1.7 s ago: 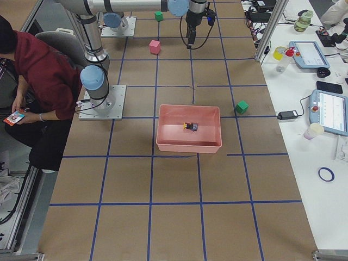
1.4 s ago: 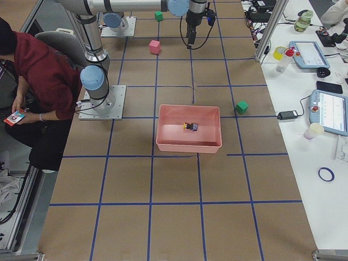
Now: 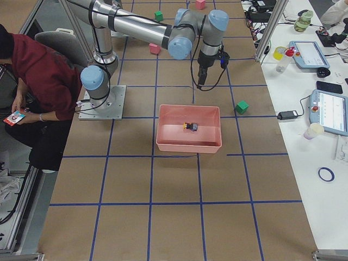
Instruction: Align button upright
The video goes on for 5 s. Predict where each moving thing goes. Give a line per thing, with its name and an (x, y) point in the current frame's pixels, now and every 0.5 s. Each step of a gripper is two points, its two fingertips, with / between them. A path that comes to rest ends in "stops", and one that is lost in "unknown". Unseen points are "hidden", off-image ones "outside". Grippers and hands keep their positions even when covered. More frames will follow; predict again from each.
yellow-capped black push button: (190, 127) (190, 127) (190, 127) (190, 127) (190, 127) (191, 127) (192, 128) (194, 128) (202, 108) (210, 89) (218, 69)
robot's right gripper: (199, 77)/(198, 88) (201, 98)/(200, 110) (194, 110)/(192, 122) (193, 117)/(191, 129) (190, 120)/(188, 132) (189, 122)/(186, 135) (189, 125)/(187, 135) (191, 126)/(190, 132) (199, 118)/(198, 124) (216, 99)/(216, 104) (215, 69)/(216, 74)

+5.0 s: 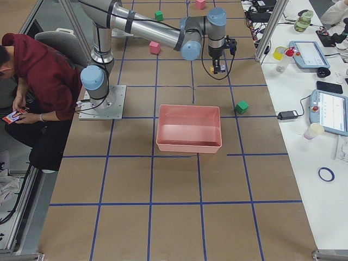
yellow-capped black push button: (218, 69) (210, 62) (204, 57) (202, 56) stops
robot's left gripper: outside outside outside outside outside outside outside outside outside outside outside/(187, 1)
robot's right gripper: (215, 69)/(216, 73) (207, 60)/(207, 64) (199, 55)/(200, 59) (198, 54)/(198, 58) (200, 53)/(200, 57) (200, 51)/(200, 58) (200, 45)/(201, 56) (202, 45)/(203, 56) (197, 46)/(198, 57) (197, 44)/(198, 55) (194, 45)/(194, 55)

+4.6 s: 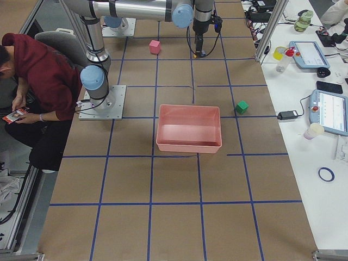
robot's left gripper: outside outside/(188, 4) (192, 12)/(193, 19) (198, 24)/(198, 31) (201, 34)/(202, 41) (196, 46)/(198, 53) (193, 51)/(196, 58) (196, 52)/(198, 59) (198, 53)/(199, 56) (200, 48)/(201, 52) (196, 46)/(198, 49)

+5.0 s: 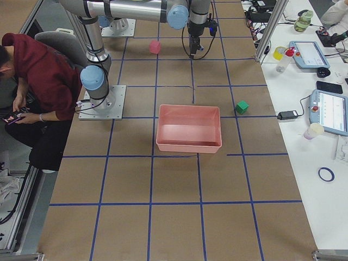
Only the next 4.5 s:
yellow-capped black push button: (198, 48) (197, 49) (195, 50) (194, 51) (194, 53) stops
robot's left gripper: (196, 46)/(198, 49) (189, 48)/(192, 50) (191, 51)/(194, 53) (191, 52)/(195, 54) (192, 52)/(195, 54) (194, 42)/(201, 46) (193, 15)/(198, 20) outside outside outside
robot's right gripper: (191, 48)/(191, 58) (192, 48)/(192, 58) (192, 48)/(192, 59) (192, 48)/(192, 59) (192, 48)/(192, 59) (192, 48)/(192, 59) (192, 49)/(192, 59) (192, 49)/(192, 59) (191, 48)/(191, 58) (190, 37)/(190, 48)

